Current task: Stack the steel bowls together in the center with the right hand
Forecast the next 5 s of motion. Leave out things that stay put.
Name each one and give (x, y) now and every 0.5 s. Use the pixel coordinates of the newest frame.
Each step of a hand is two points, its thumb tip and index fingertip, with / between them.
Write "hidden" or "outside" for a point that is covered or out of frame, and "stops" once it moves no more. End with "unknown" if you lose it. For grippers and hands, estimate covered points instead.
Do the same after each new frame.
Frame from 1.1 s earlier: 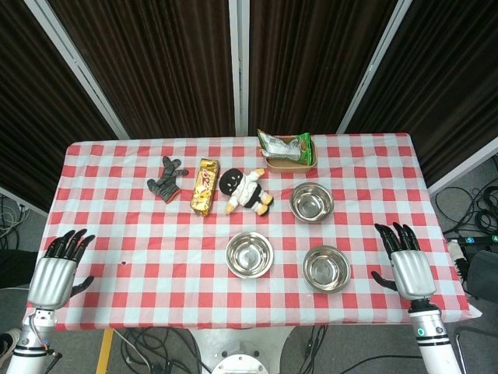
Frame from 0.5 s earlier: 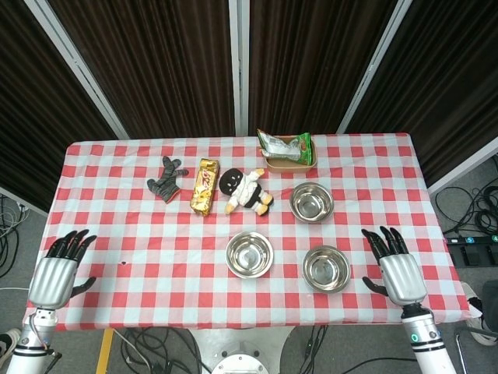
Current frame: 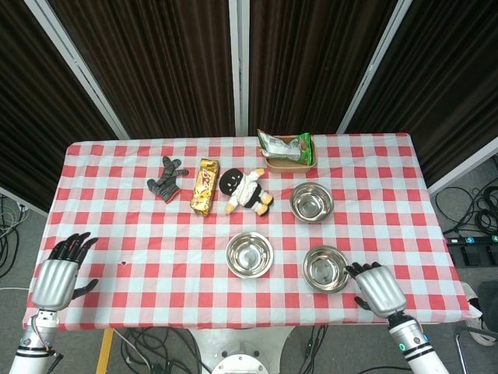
steel bowl: (326, 269) (326, 269) (326, 269) (326, 269) (326, 269) (326, 270) (325, 270) (303, 261) (263, 250) (248, 250) (248, 253)
left robot hand: (97, 280)/(98, 238) (94, 281)/(94, 239) (92, 281)/(92, 239) (92, 281)/(92, 239) (91, 280)/(90, 238) (91, 280)/(90, 238) (92, 281)/(92, 239) (89, 280)/(87, 238) (80, 278)/(77, 237) stops
right robot hand: (355, 298)/(345, 268) (339, 299)/(326, 273) (333, 295)/(321, 272) (329, 292)/(318, 272) (326, 291)/(315, 273) (324, 290)/(314, 273) (323, 289)/(314, 273) (302, 281)/(292, 265) (262, 271)/(252, 254) (252, 264)/(242, 246) (268, 253)/(258, 235)

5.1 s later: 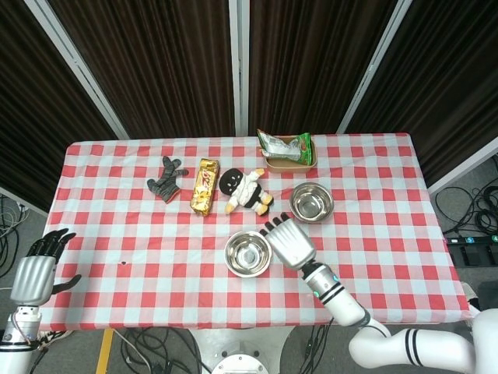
steel bowl: (311, 203) (311, 203) (311, 203) (311, 203) (311, 203) (309, 202) (307, 200) (290, 213) (261, 235) (251, 244) (247, 251)
left robot hand: (80, 276)/(75, 234) (85, 276)/(82, 235) (86, 276)/(84, 234) (86, 276)/(84, 234) (86, 276)/(84, 234) (87, 275)/(86, 233) (88, 274)/(88, 232) (87, 273)/(86, 232) (84, 273)/(81, 232) (80, 273)/(75, 231) (82, 272)/(77, 231)
right robot hand: (271, 251)/(261, 232) (312, 237)/(300, 207) (314, 230)/(303, 205) (310, 226)/(300, 204) (306, 224)/(297, 204) (305, 222)/(296, 203) (305, 221)/(296, 202) (289, 233)/(279, 214) (261, 254)/(252, 236) (252, 262)/(242, 246) (257, 253)/(247, 233)

